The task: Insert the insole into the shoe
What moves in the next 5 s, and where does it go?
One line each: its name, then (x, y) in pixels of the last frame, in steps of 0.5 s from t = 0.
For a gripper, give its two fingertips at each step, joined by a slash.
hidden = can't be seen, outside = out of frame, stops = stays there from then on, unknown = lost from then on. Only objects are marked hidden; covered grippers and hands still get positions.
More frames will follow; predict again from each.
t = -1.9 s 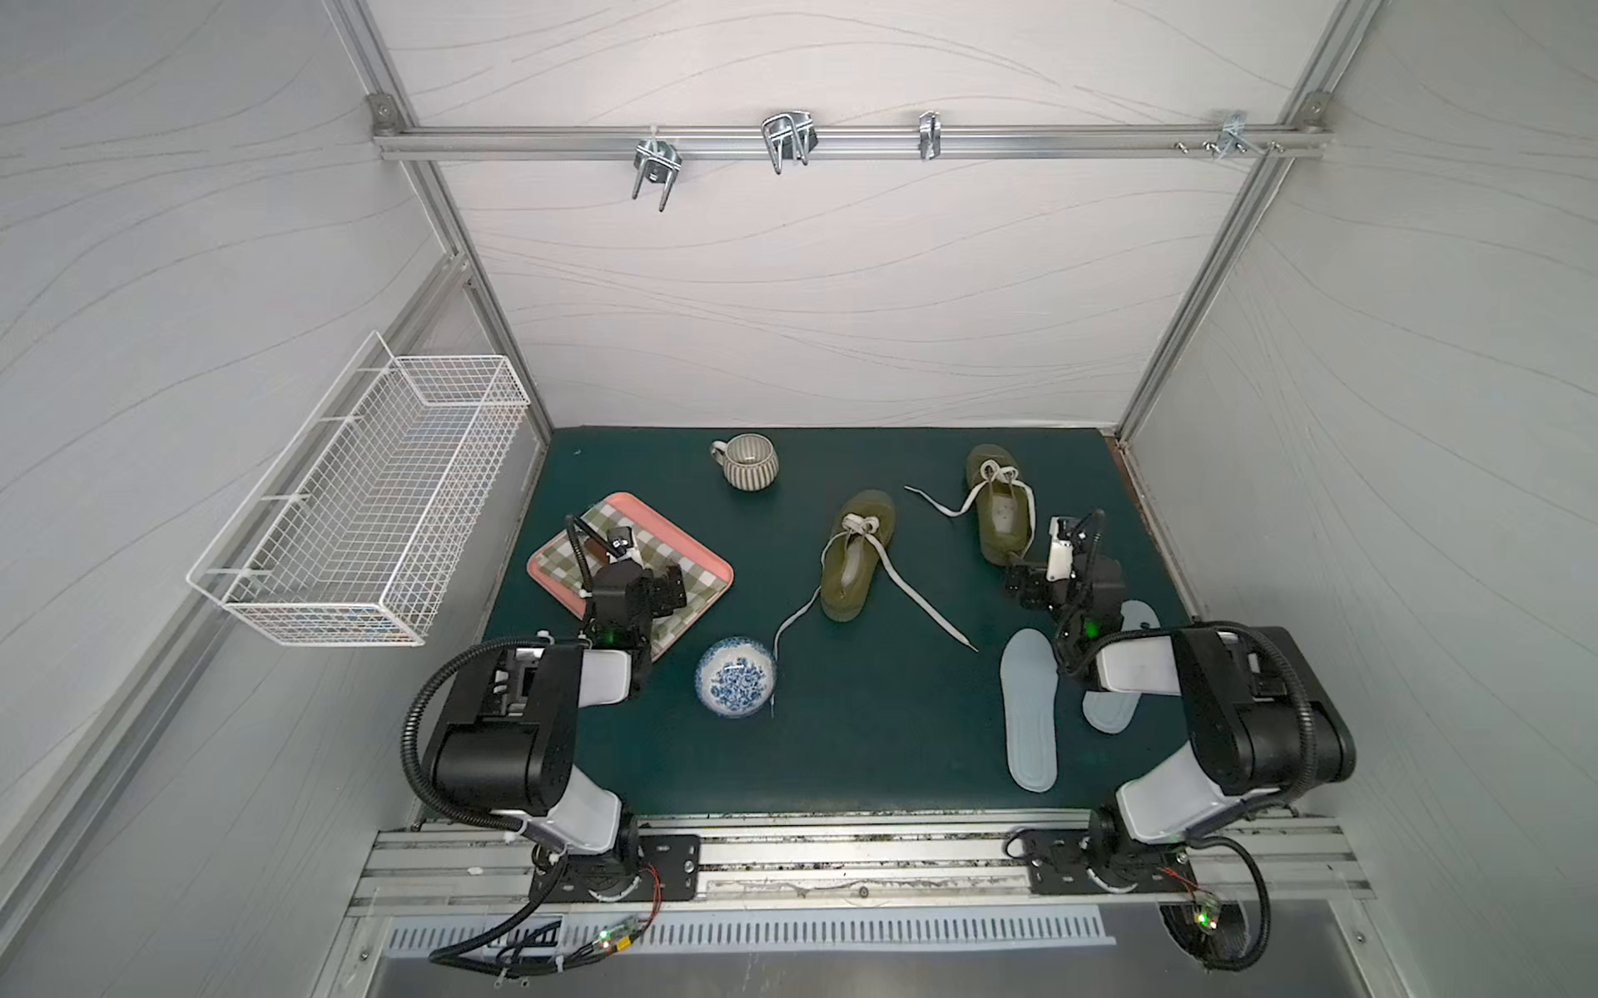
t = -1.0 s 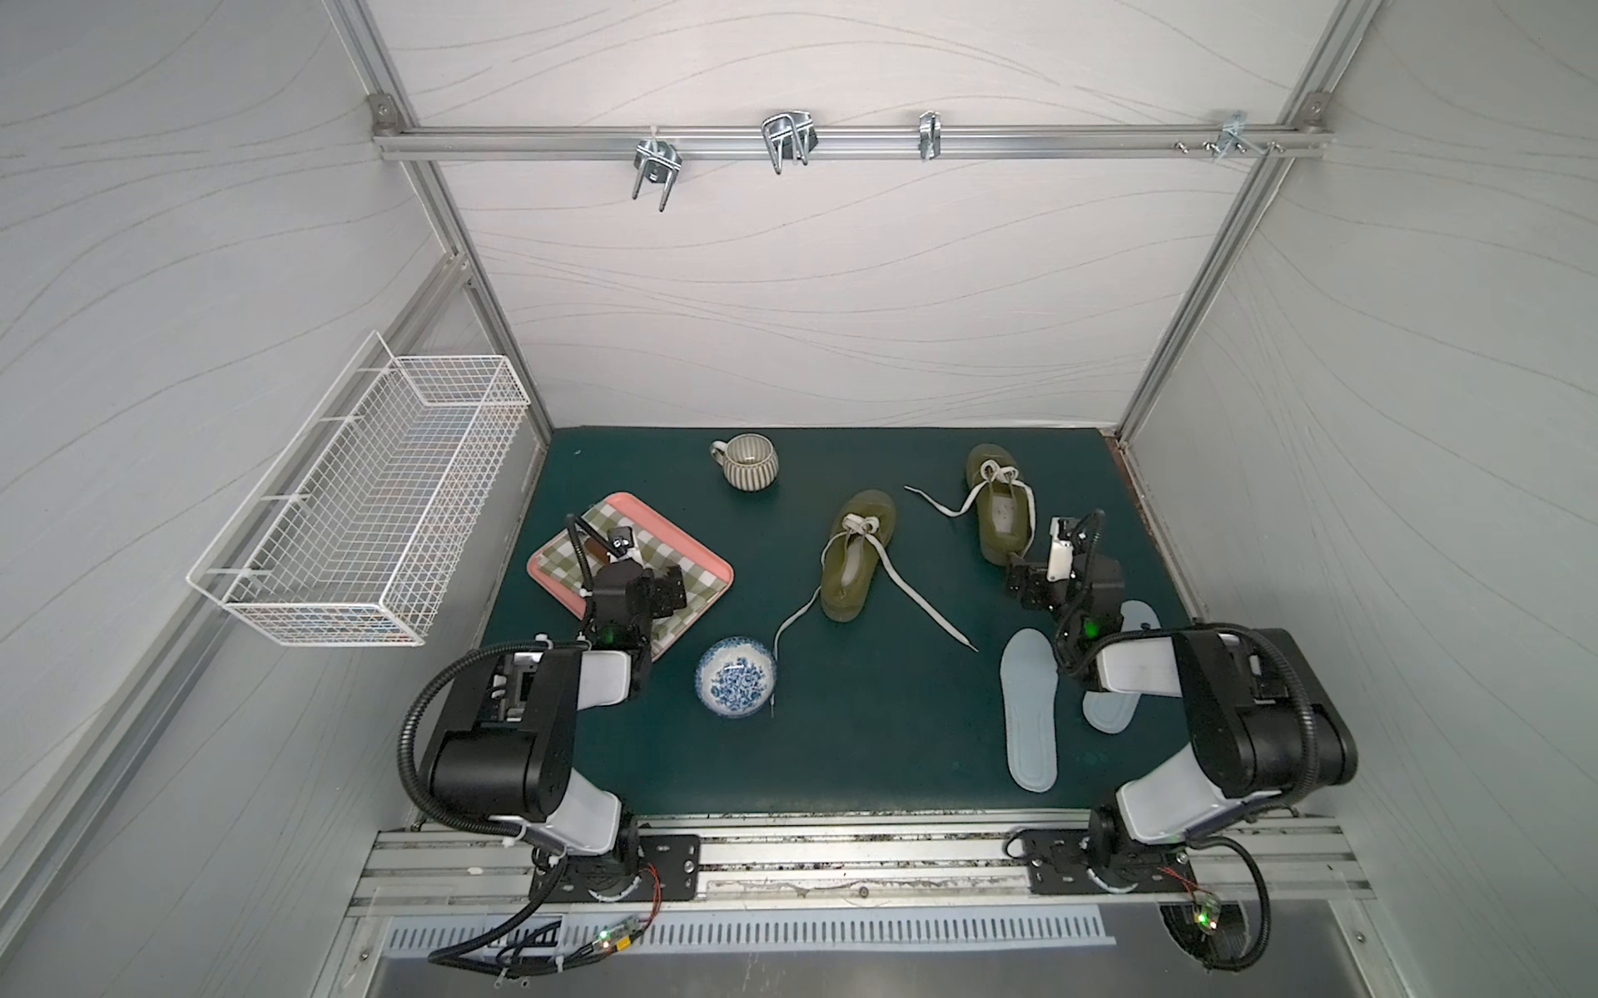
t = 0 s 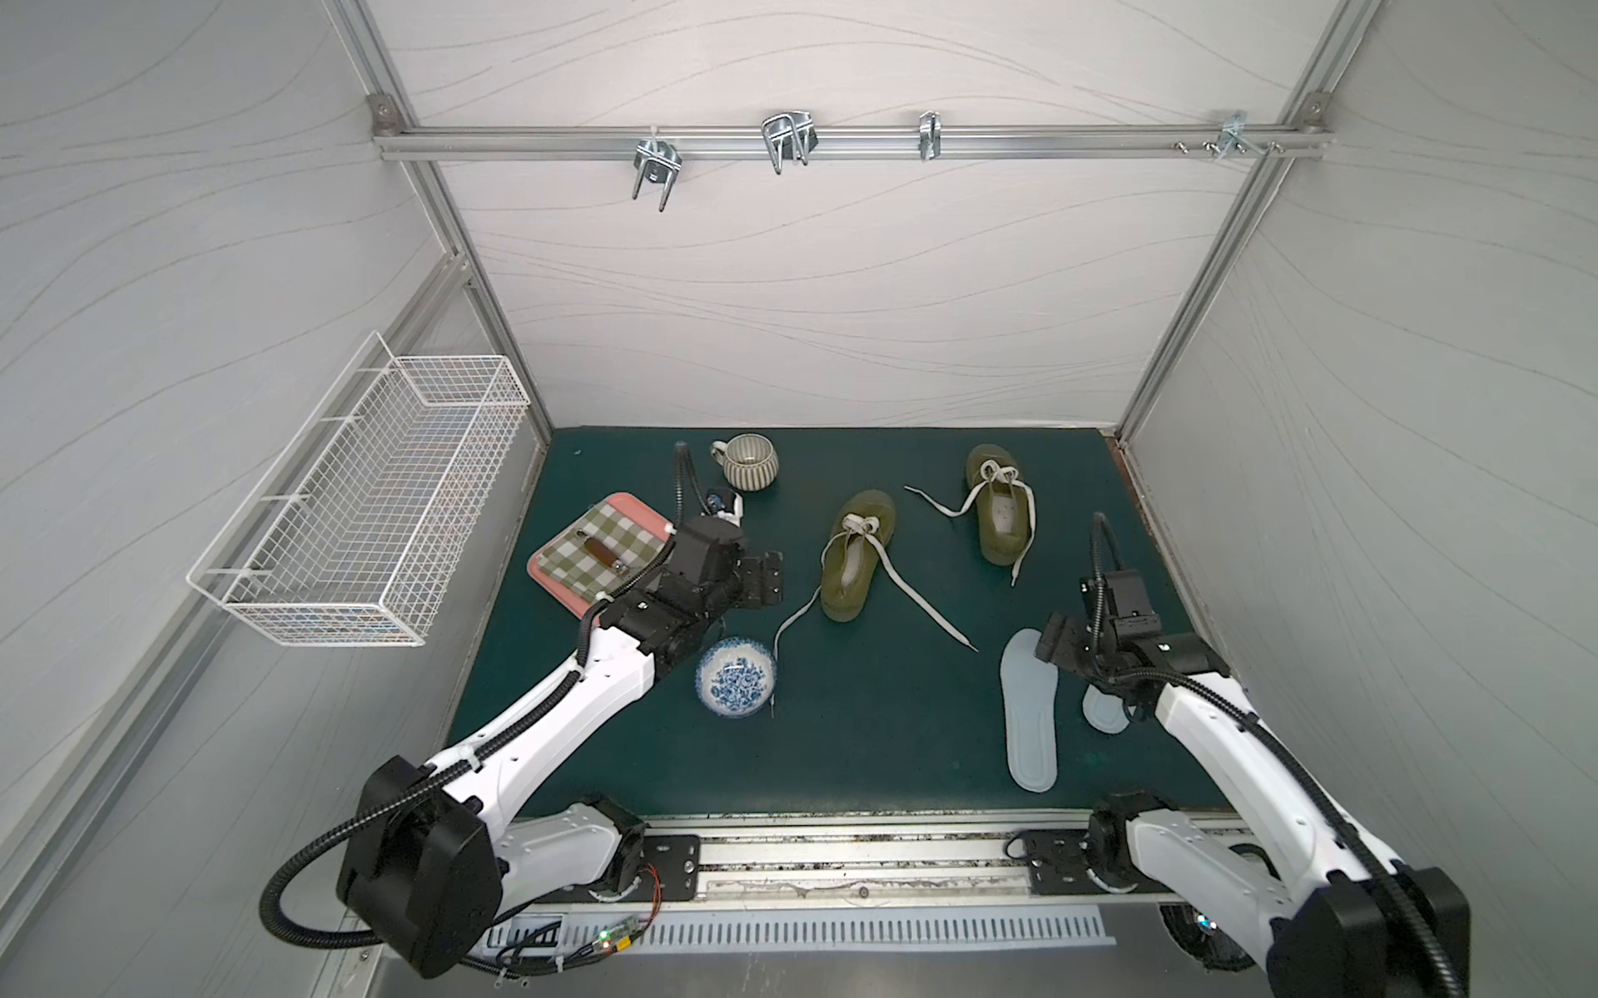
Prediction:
light blue insole: (1029, 709) (1029, 708) (1026, 705) (1014, 687) (937, 628) (876, 616) (863, 628) (847, 638) (838, 630) stops
left gripper: (776, 566)/(774, 594) (807, 594)/(802, 621) (818, 589)/(814, 616) (833, 583)/(831, 610) (848, 579)/(846, 599) (834, 570)/(834, 582) (820, 578)/(820, 587) (812, 583)/(812, 590) (797, 579)/(797, 586) (786, 576)/(786, 584) (783, 578)/(783, 585)
right gripper: (1041, 636)/(1039, 661) (1051, 679)/(1051, 701) (1042, 683)/(1043, 698) (1029, 673)/(1031, 683) (951, 612)/(953, 622) (886, 596)/(889, 606) (873, 606)/(875, 616) (856, 613)/(860, 624) (831, 624)/(847, 645) (807, 634)/(832, 659) (798, 631)/(825, 656)

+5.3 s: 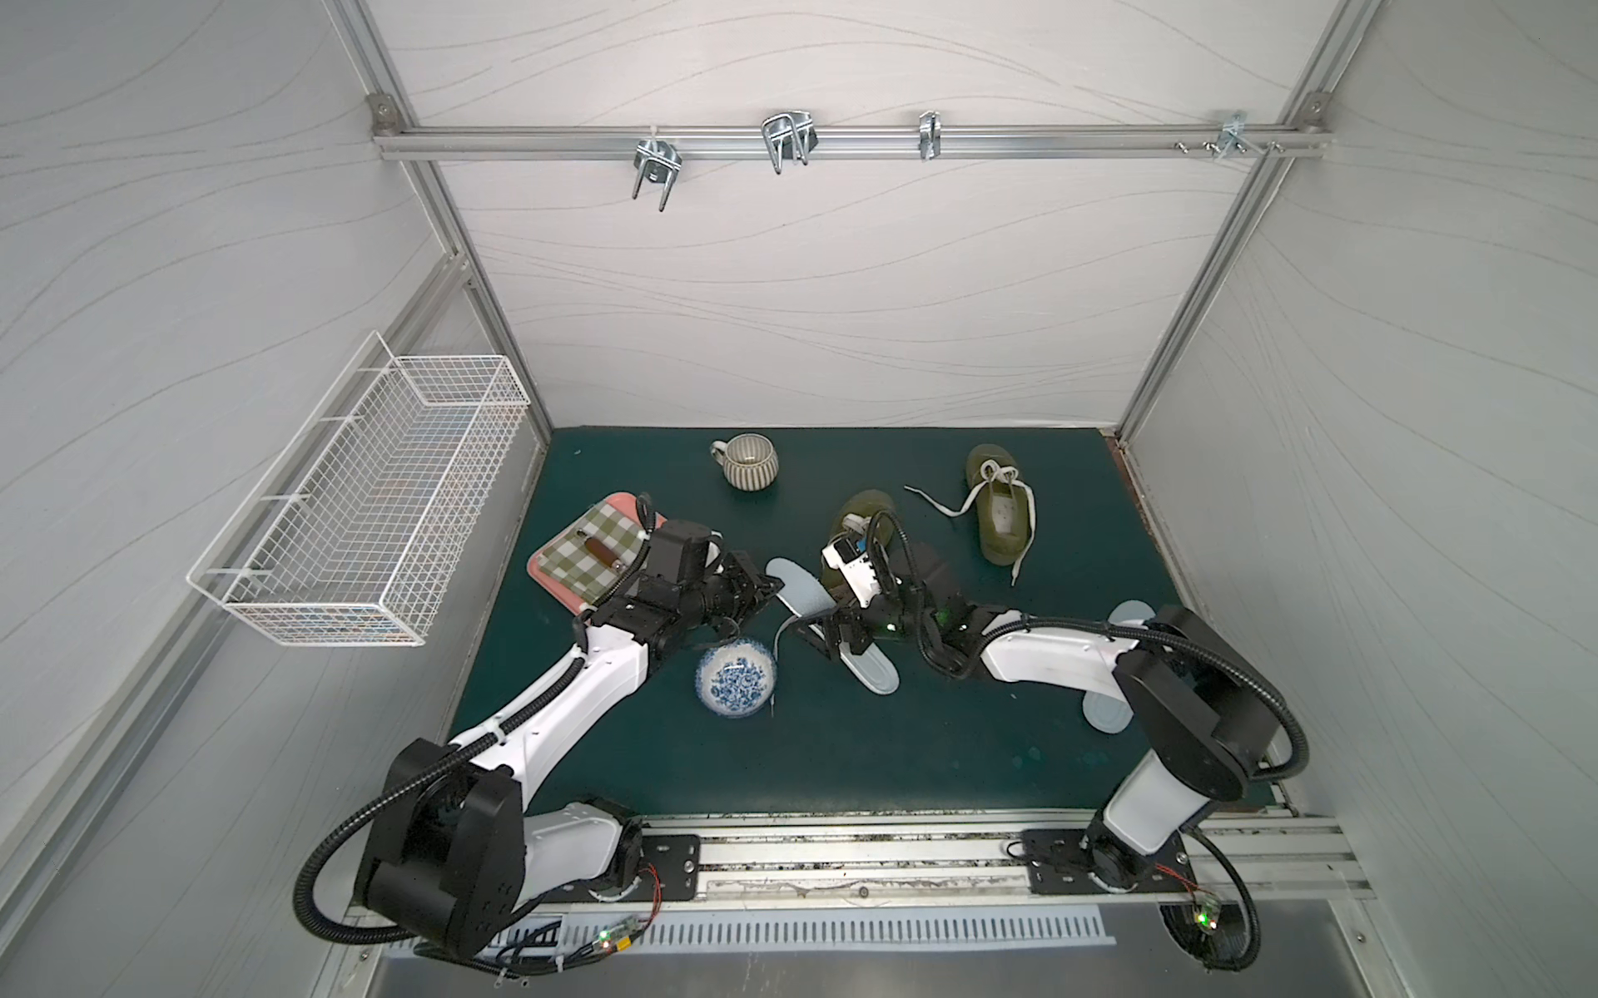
light blue insole: (831, 624) (826, 629) (827, 622) (836, 617) (880, 607) (976, 589) (1002, 599) stops
left gripper: (782, 579)/(782, 586) (784, 579)/(784, 586) (782, 579)/(781, 588) (779, 579)/(776, 594) (779, 565)/(773, 588) (807, 541)/(799, 566) (842, 541)/(827, 563) (855, 534)/(837, 549) (861, 533)/(847, 543) (851, 537)/(842, 545) (840, 545)/(834, 553)
right gripper: (796, 626)/(824, 651) (794, 631)/(822, 654) (798, 624)/(823, 645) (806, 613)/(822, 631) (845, 591)/(858, 609) (944, 564)/(956, 581) (969, 571)/(982, 589) stops

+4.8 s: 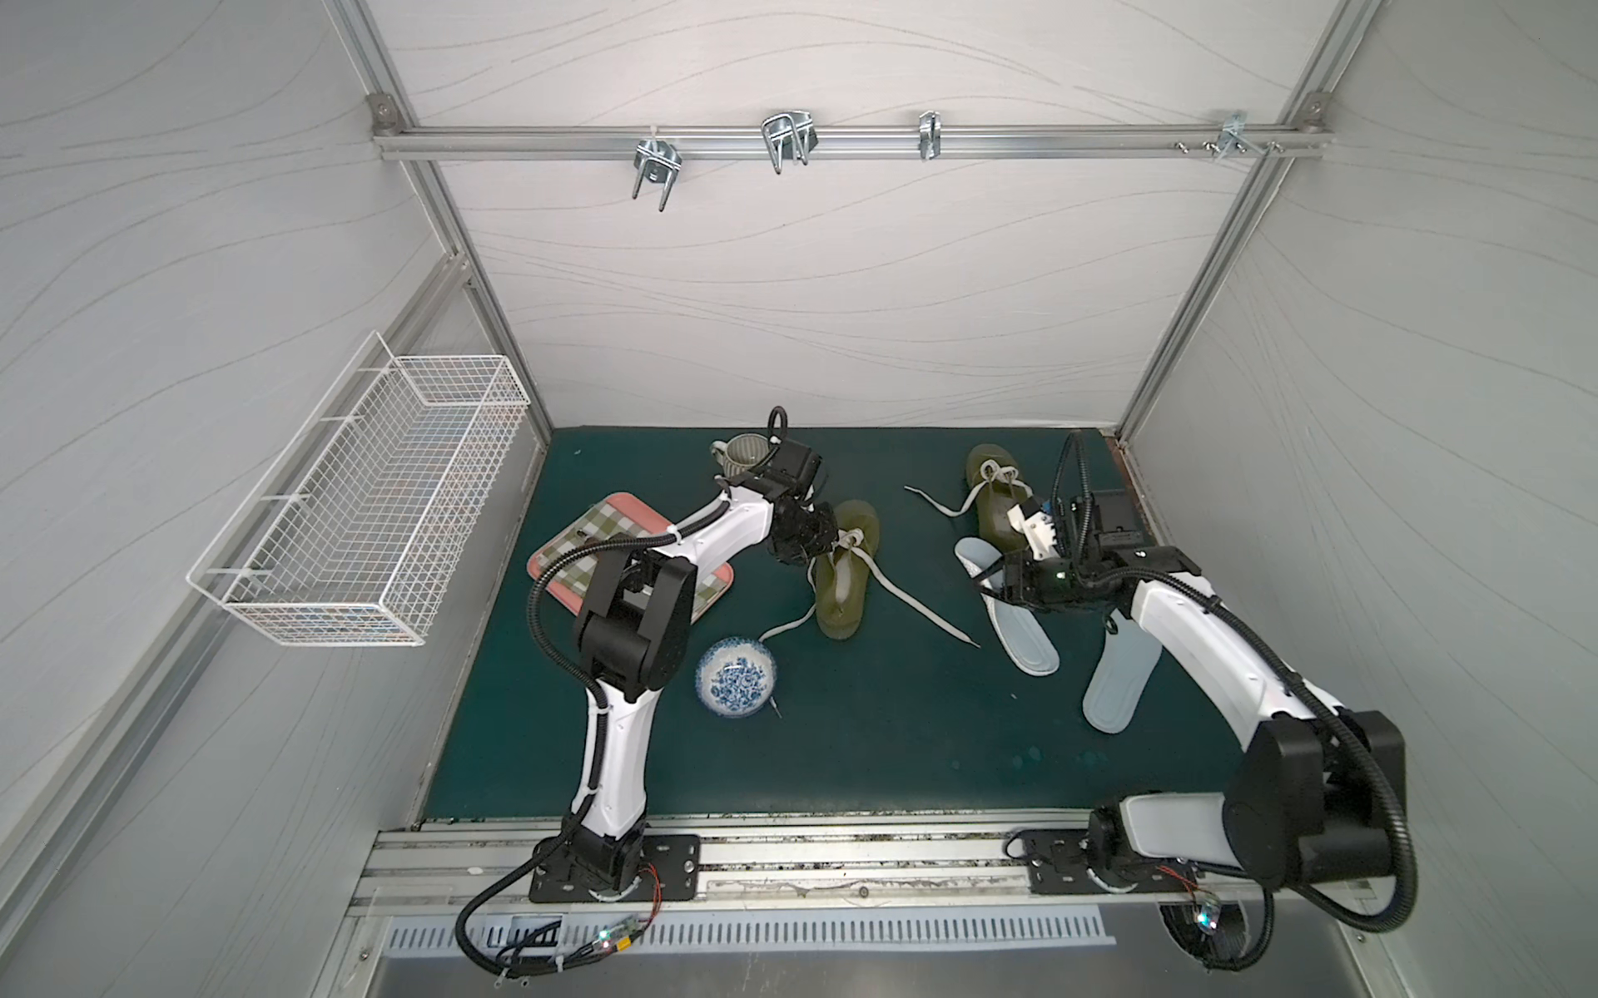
light blue insole: (1006, 604) (1001, 609) (976, 619) (932, 614) (899, 609) (877, 606) (876, 604) (876, 602) (874, 599) (905, 591) (944, 582)
left gripper: (836, 541)/(829, 549) (846, 551)/(842, 559) (851, 549)/(846, 556) (844, 545)/(840, 561) (836, 543)/(833, 560) (826, 548)/(824, 561) (824, 554)/(822, 561) (822, 554)/(819, 561) (822, 552)/(817, 563) (837, 557)/(826, 572) (856, 565)/(839, 582)
right gripper: (974, 576)/(986, 594) (969, 581)/(981, 599) (941, 594)/(954, 611) (899, 596)/(912, 613) (869, 596)/(883, 612) (855, 605)/(870, 620) (854, 611)/(871, 626) (862, 620)/(878, 632) (868, 615)/(881, 628) (898, 606)/(910, 619) (935, 596)/(946, 610)

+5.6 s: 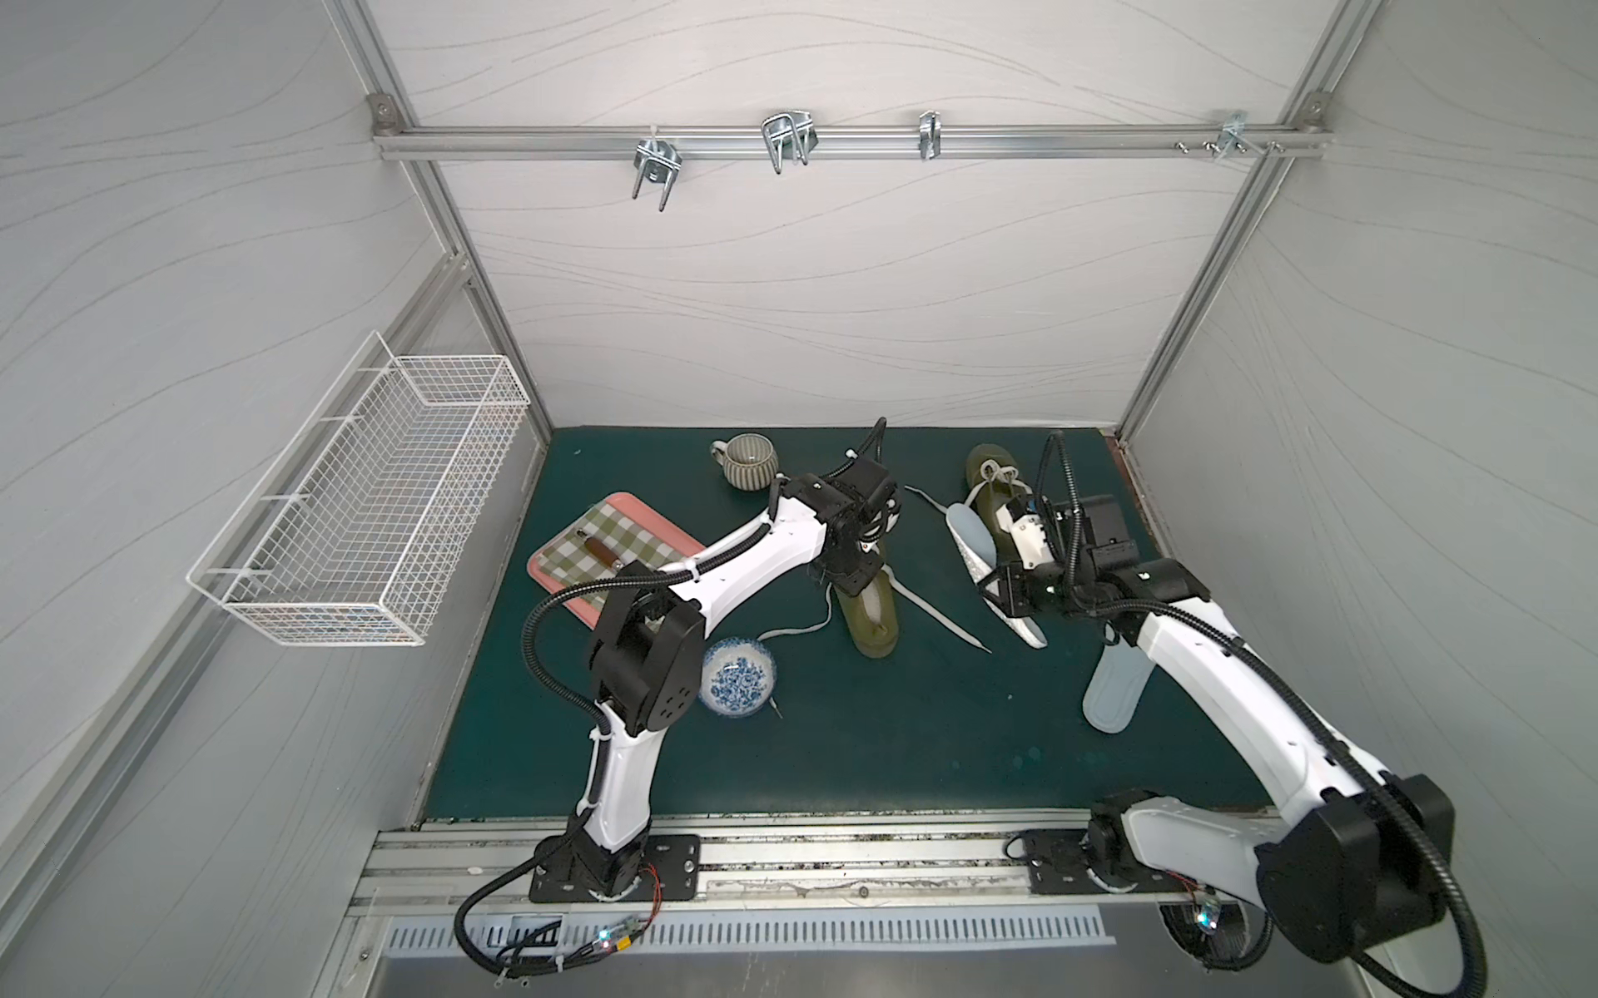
left gripper: (879, 574)/(854, 594) (881, 572)/(858, 591) (883, 570)/(862, 588) (881, 573)/(863, 589) (875, 582)/(860, 595) (872, 584)/(861, 594) (871, 583)/(862, 593) (871, 581)/(864, 591) (869, 581)/(861, 590) (856, 577)/(847, 584) (846, 575)/(836, 580)

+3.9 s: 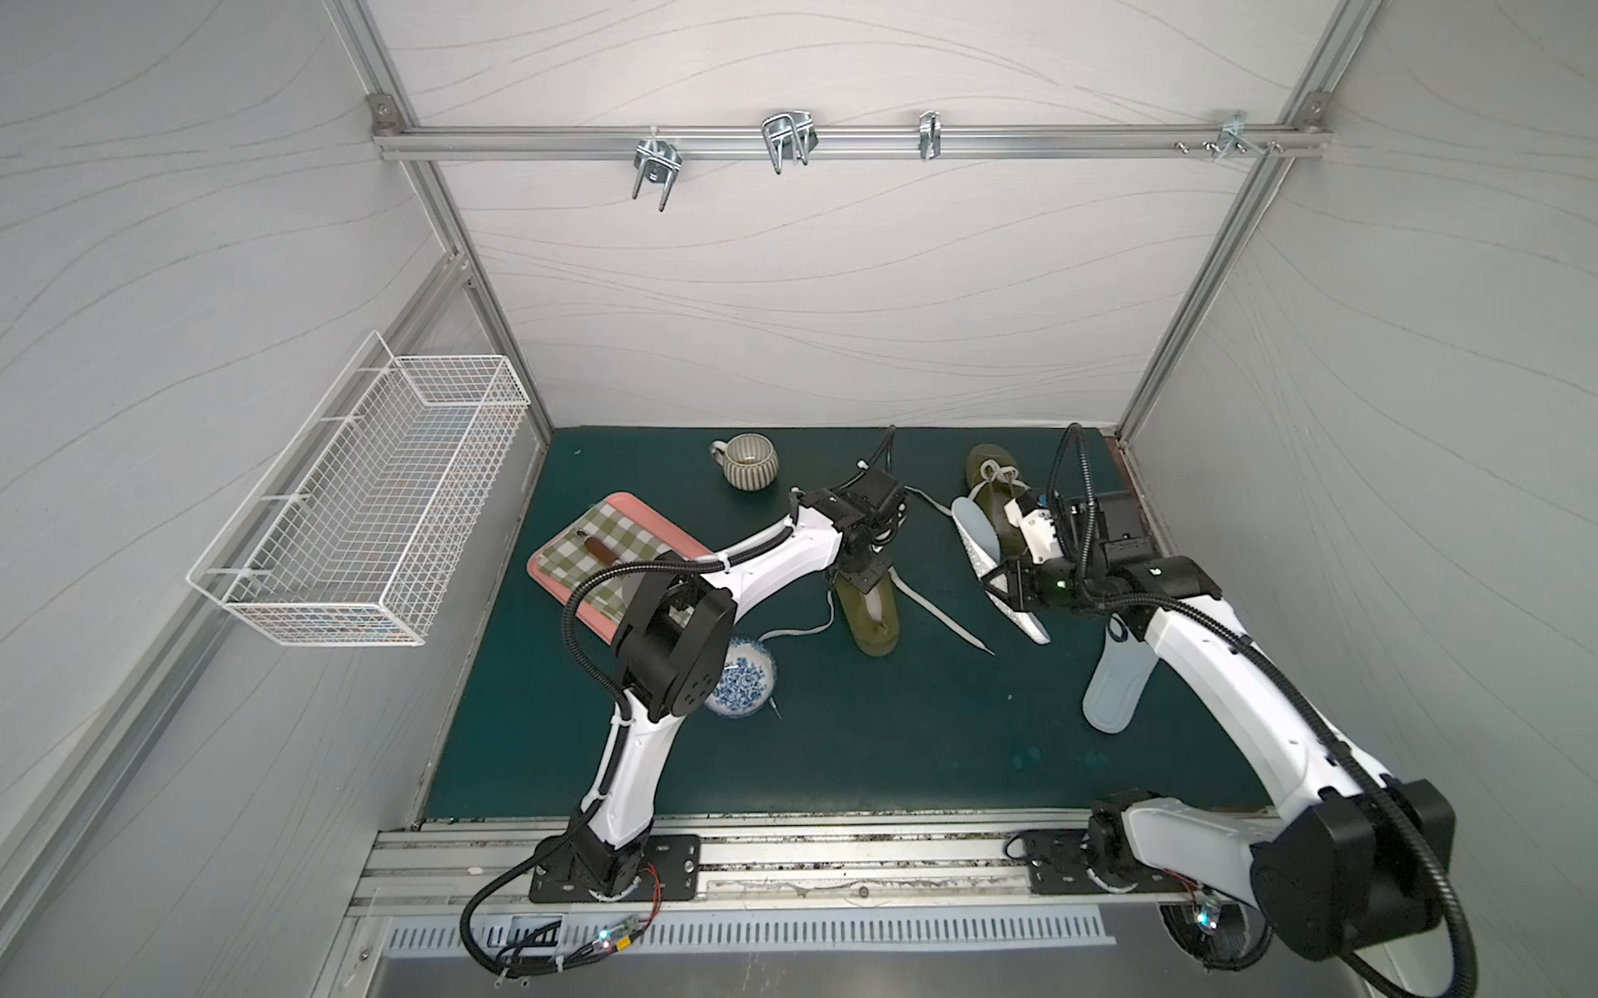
light blue insole: (996, 569) (991, 573) (986, 576) (946, 621) (934, 629) (921, 636) (909, 644) (909, 639) (909, 635) (907, 627) (910, 616)
olive green shoe with white laces: (864, 584) (858, 595) (851, 606) (849, 616) (848, 619) (847, 621) (846, 624) (843, 623) (840, 621) stops
left gripper: (871, 581)/(864, 591) (859, 578)/(850, 585) (846, 574)/(836, 579) (844, 581)/(834, 586) stops
right gripper: (981, 579)/(991, 594) (979, 584)/(989, 598) (976, 589)/(986, 601) (939, 634)/(949, 644) (928, 641)/(938, 650) (917, 649)/(927, 657) (906, 656)/(916, 664) (906, 652)/(916, 659) (906, 647)/(916, 655) (904, 639)/(913, 647) (905, 630)/(915, 638)

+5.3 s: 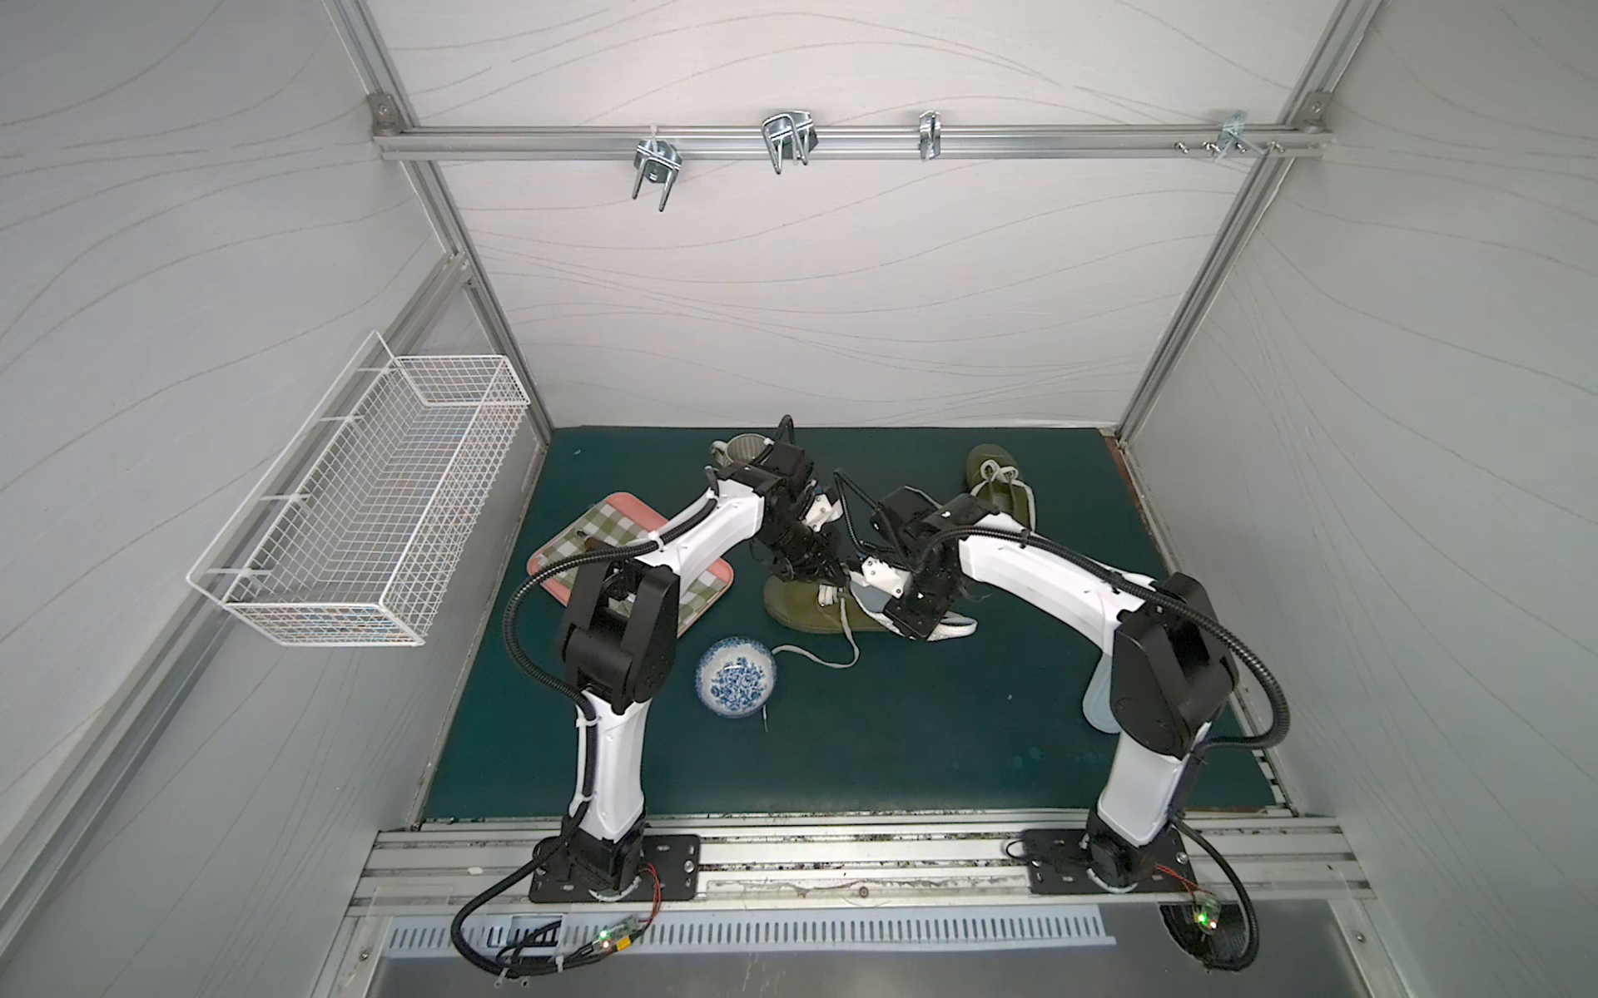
left gripper: (842, 581)/(834, 586) (839, 574)/(831, 579) (840, 570)/(833, 575) (842, 566)/(834, 571) (842, 561)/(834, 566) (839, 556)/(824, 564) (809, 554)/(796, 571) (836, 568)/(823, 584) stops

